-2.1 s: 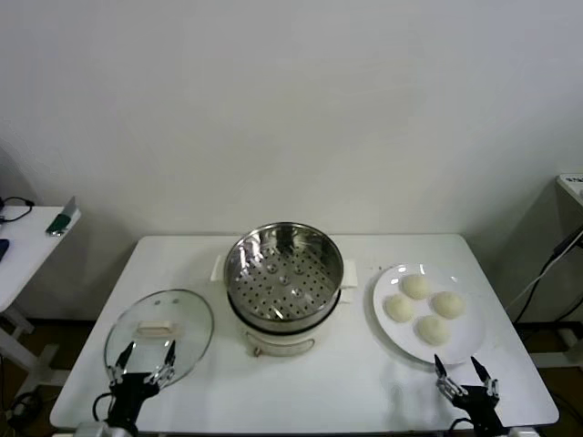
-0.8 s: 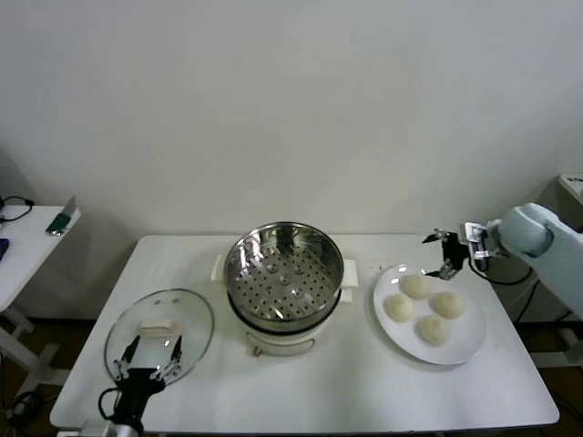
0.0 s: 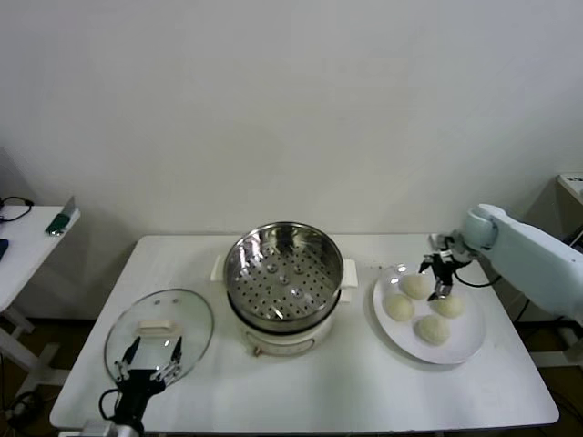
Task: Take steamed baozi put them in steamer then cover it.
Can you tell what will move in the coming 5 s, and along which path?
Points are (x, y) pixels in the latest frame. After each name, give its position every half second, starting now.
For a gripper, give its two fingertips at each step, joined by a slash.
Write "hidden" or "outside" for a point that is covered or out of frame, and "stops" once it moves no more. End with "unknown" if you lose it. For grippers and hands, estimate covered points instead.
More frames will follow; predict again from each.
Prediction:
white steamed baozi: (415, 287) (414, 286) (414, 285) (412, 282) (405, 251) (339, 230) (294, 240) (283, 254) stops
robot's right gripper: (422, 273)/(428, 301) (418, 271)/(425, 298) (417, 274)/(422, 299) (416, 269)/(422, 293) (392, 227)/(405, 250) (313, 210)/(340, 225) (276, 244)/(305, 249) (272, 252)/(299, 256) (274, 247)/(306, 251) (328, 208)/(356, 229) (401, 252)/(416, 284)

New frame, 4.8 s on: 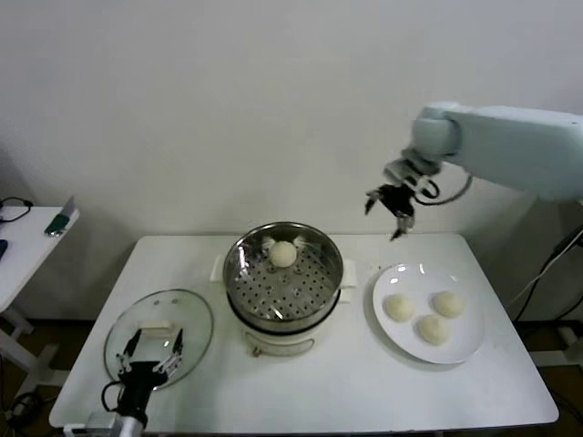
white steamed baozi: (399, 308) (399, 308) (399, 308) (398, 307) (399, 301) (398, 273) (337, 237) (275, 252) (259, 267) (255, 274) (255, 274)
robot's right gripper: (386, 228)/(407, 257) (409, 276)/(419, 308) (404, 287)/(412, 317) (402, 292)/(408, 321) (402, 292)/(408, 316) (399, 255)/(406, 280) (329, 222)/(334, 249) (270, 244)/(274, 272) (259, 262)/(263, 288) (264, 253)/(272, 284) (361, 235)/(371, 266)

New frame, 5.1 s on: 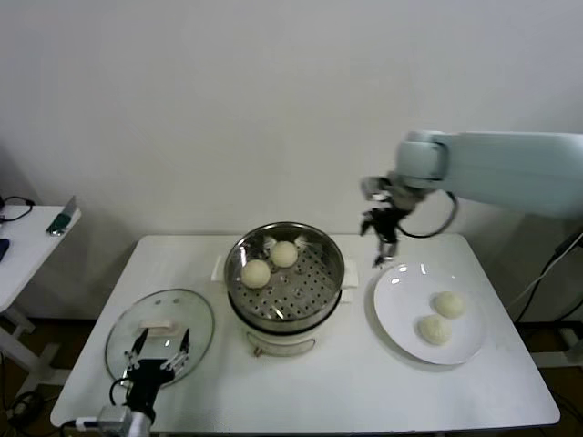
white steamed baozi: (434, 330) (434, 330) (434, 330) (434, 329) (432, 319) (387, 255) (318, 259) (285, 295) (282, 305) stops
robot's right gripper: (385, 244)/(397, 276) (444, 295)/(457, 329) (438, 308)/(448, 342) (435, 314)/(443, 347) (433, 313)/(439, 335) (387, 227)/(402, 248) (293, 256)/(318, 267) (274, 296)/(299, 300) (268, 296)/(303, 300) (319, 226)/(349, 247) (430, 245)/(446, 276)

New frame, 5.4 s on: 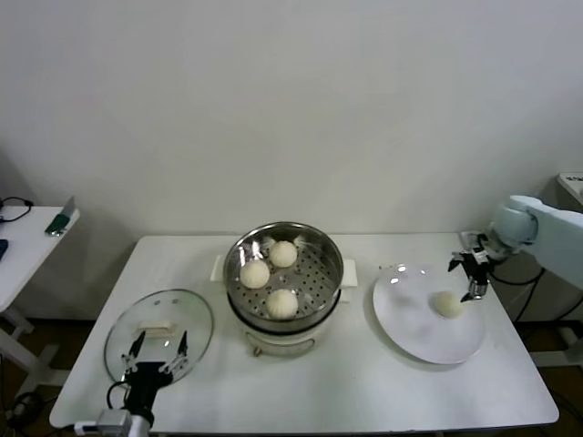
white steamed baozi: (448, 304) (448, 304) (447, 303) (441, 278) (413, 269) (370, 271) (328, 272) (310, 274) stops
robot's left gripper: (143, 331)/(183, 330) (143, 335)/(184, 334) (146, 336)/(186, 336) (145, 334)/(185, 334) (146, 329)/(186, 329) (138, 327)/(179, 327) (137, 326)/(177, 325) (135, 327)/(175, 326) (134, 327)/(175, 326) (126, 312)/(167, 312) (122, 304)/(164, 307)
robot's right gripper: (454, 274)/(465, 305) (453, 287)/(461, 317) (451, 292)/(457, 317) (449, 278)/(455, 301) (389, 219)/(396, 244) (319, 236)/(327, 262) (314, 254)/(322, 278) (311, 258)/(320, 287) (311, 224)/(315, 257) (369, 163)/(348, 188) (414, 193)/(383, 208)

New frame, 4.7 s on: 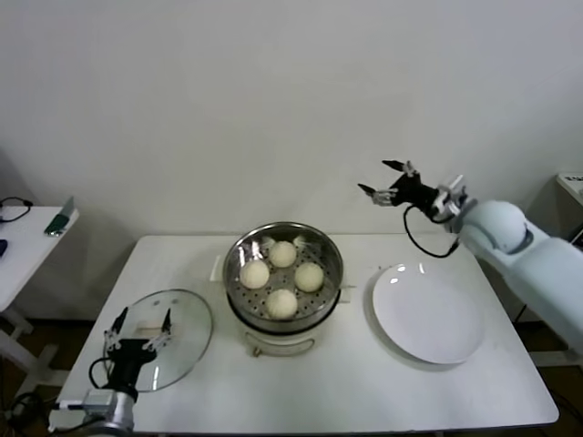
glass lid with white handle: (159, 340) (159, 340) (159, 340) (159, 340) (159, 340) (159, 340) (159, 340) (158, 340) (147, 323) (138, 277) (189, 274)
robot's left gripper: (125, 307)/(167, 309) (111, 299)/(156, 303) (107, 285)/(147, 300) (125, 304)/(143, 323) (133, 315)/(145, 335) (140, 308)/(149, 327) (142, 309)/(148, 321) (147, 315)/(148, 317) (135, 298)/(137, 300) (118, 250)/(120, 252) (168, 230)/(170, 232)
robot's right gripper: (386, 164)/(360, 186) (433, 247)/(402, 257) (466, 307)/(431, 314) (478, 316)/(441, 321) (481, 318)/(443, 323) (481, 318)/(442, 323) (478, 318)/(439, 323) (477, 317)/(438, 322) (477, 314)/(437, 320) (478, 311)/(438, 317) (472, 309)/(432, 314)

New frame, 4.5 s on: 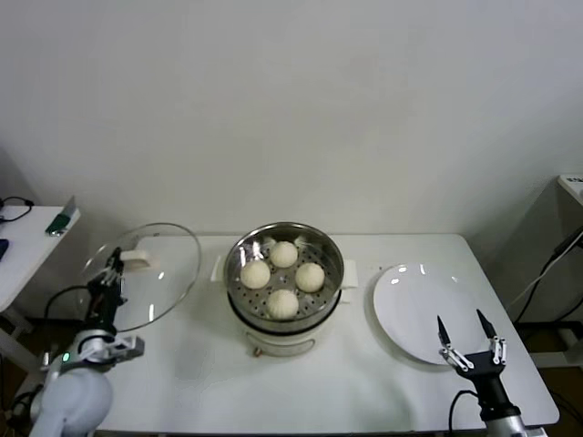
glass lid with white handle: (138, 277) (189, 274) (240, 271) (291, 269) (287, 270) stops
robot's left gripper: (118, 250)/(120, 252) (168, 230)/(170, 232) (238, 228)/(239, 230) (278, 233)/(278, 236) (274, 238)/(275, 241) (274, 238)/(274, 241) (274, 238)/(274, 241) (274, 241)/(274, 244) (271, 235)/(274, 250) (261, 231)/(275, 258) (203, 229)/(239, 250)
robot's right gripper: (478, 311)/(438, 317) (472, 309)/(432, 314) (469, 306)/(429, 311) (472, 308)/(433, 313) (470, 311)/(431, 315) (469, 313)/(429, 317) (468, 313)/(429, 317) (467, 312)/(428, 316) (463, 311)/(425, 316) (463, 315)/(424, 317) (467, 310)/(428, 311)

